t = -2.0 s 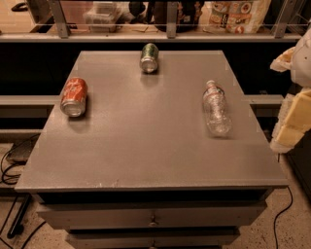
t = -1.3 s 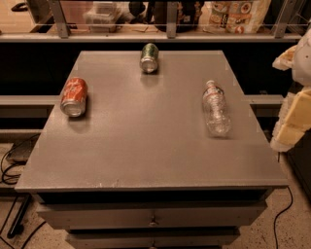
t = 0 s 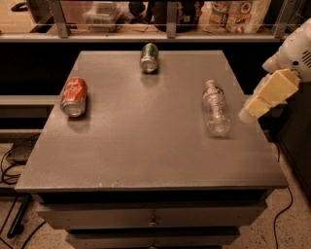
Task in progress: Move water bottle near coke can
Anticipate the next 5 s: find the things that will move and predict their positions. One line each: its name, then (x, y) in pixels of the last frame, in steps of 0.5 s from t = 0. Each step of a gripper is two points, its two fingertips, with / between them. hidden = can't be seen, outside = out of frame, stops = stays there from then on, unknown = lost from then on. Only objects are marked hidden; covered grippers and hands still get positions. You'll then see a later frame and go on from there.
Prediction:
clear plastic water bottle: (216, 109) (216, 109) (216, 109) (212, 107) (200, 102) (190, 100) (188, 101) (193, 105) (193, 105) (193, 105) (190, 103)
robot gripper with yellow fingers: (245, 117)/(265, 66) (231, 120)/(257, 71) (212, 122)/(242, 77) (194, 124)/(228, 83) (186, 129)/(219, 90) (195, 126)/(218, 97) (204, 118)/(212, 106) (197, 111)/(225, 98) (187, 101)/(227, 97) (178, 91)/(229, 95) (175, 86)/(230, 97)

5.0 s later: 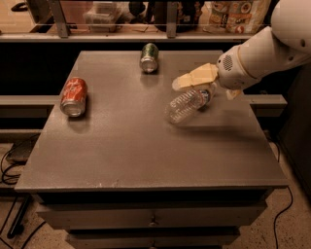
clear plastic water bottle: (190, 103) (192, 105) (193, 105) (190, 104) (188, 102) (182, 98) (173, 91) (169, 89) (147, 90) (125, 97) (116, 102)
robot gripper with yellow fingers: (175, 86)/(230, 97) (174, 86)/(229, 100) (171, 86)/(227, 104) (167, 91)/(221, 108) (171, 96)/(208, 107) (172, 97)/(195, 103) (161, 91)/(185, 94) (158, 90)/(181, 92) (136, 93)/(159, 93) (113, 100)/(137, 99) (97, 101)/(129, 103)

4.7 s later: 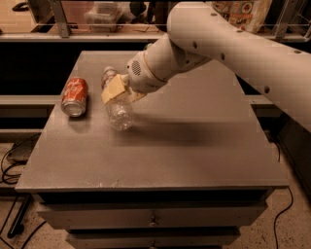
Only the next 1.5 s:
clear plastic water bottle: (117, 100) (116, 104) (115, 107) (114, 110)
robot gripper with yellow fingers: (105, 102)/(129, 101) (93, 100)/(129, 104) (81, 99)/(128, 106) (73, 98)/(127, 108)

